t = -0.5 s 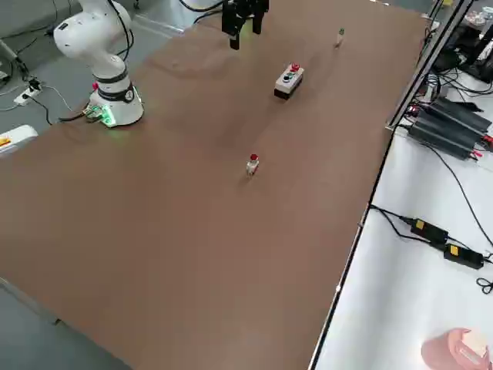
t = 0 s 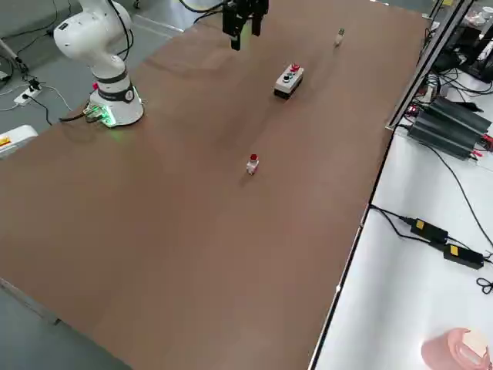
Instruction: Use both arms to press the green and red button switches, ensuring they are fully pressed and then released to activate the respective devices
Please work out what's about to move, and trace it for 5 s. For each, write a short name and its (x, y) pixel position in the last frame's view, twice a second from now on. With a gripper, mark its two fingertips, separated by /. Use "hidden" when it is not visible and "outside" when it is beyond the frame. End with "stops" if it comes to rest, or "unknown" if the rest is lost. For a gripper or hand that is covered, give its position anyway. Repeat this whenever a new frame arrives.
robot's left gripper: outside outside outside (353, 8)/(353, 8) (349, 21)/(349, 21) (346, 25)/(346, 25) (343, 29)/(343, 29) stops
robot's right gripper: (236, 49)/(255, 36) (246, 63)/(250, 60) (258, 103)/(259, 103) (262, 130)/(263, 130) (264, 145)/(264, 145) (261, 152)/(261, 152) (259, 154)/(259, 154) (260, 156)/(260, 156) stops

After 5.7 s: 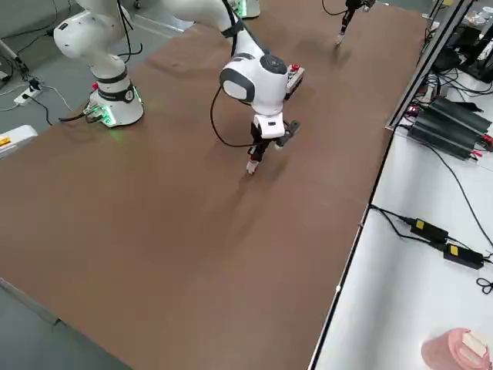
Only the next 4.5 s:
robot's left gripper: (343, 31)/(343, 31) (343, 30)/(343, 30) (344, 27)/(344, 26) (350, 17)/(350, 17) outside outside outside outside stops
robot's right gripper: (259, 158)/(259, 158) (259, 158)/(259, 158) (258, 156)/(258, 156) (259, 155)/(260, 154) (258, 141)/(267, 130) (253, 122)/(267, 107) (252, 102)/(261, 93) (250, 95)/(261, 84) (244, 81)/(259, 67) (241, 73)/(257, 60)

